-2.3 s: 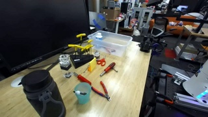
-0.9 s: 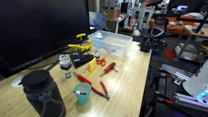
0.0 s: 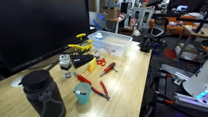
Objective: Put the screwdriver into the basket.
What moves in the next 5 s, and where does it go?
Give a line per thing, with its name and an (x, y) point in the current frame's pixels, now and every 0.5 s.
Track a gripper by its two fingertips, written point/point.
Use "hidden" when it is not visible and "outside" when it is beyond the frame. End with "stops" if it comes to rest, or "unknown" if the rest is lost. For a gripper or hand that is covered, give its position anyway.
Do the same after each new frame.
gripper: (167, 16)/(170, 16) (167, 16)/(170, 16) (167, 16)/(170, 16) (165, 17)/(169, 17) (159, 18)/(163, 19) (155, 19)/(161, 19) (138, 28)/(145, 31) (134, 28)/(140, 31) (131, 28)/(138, 32) (112, 36)/(120, 41) (105, 40)/(114, 45)

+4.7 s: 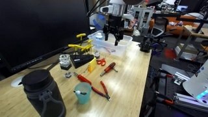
red and black screwdriver: (109, 69) (109, 69) (109, 69) (109, 69) (109, 69) (109, 69) (109, 69) (109, 69) (108, 65) (106, 57) (109, 47)
gripper: (106, 40)/(116, 45) (105, 41)/(114, 45) (104, 51)/(113, 55) (102, 60)/(111, 64) (102, 64)/(112, 67) (105, 67)/(115, 70) (107, 69)/(115, 72) (108, 70)/(111, 71) (107, 66)/(109, 67) (105, 58)/(108, 60) (107, 40)/(109, 42)

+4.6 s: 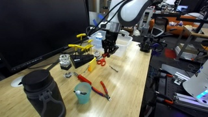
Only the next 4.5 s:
red and black screwdriver: (105, 55) (110, 45) (115, 36) (117, 37) (116, 44) (114, 49) (113, 53) stops
gripper: (105, 55)/(108, 57) (108, 36)/(110, 39) (115, 32)/(115, 34) (117, 37)/(116, 39) (115, 42)/(115, 44) (113, 42)/(113, 46) (113, 41)/(113, 47) (113, 40)/(112, 46) (110, 36)/(110, 43) (108, 42)/(111, 49)

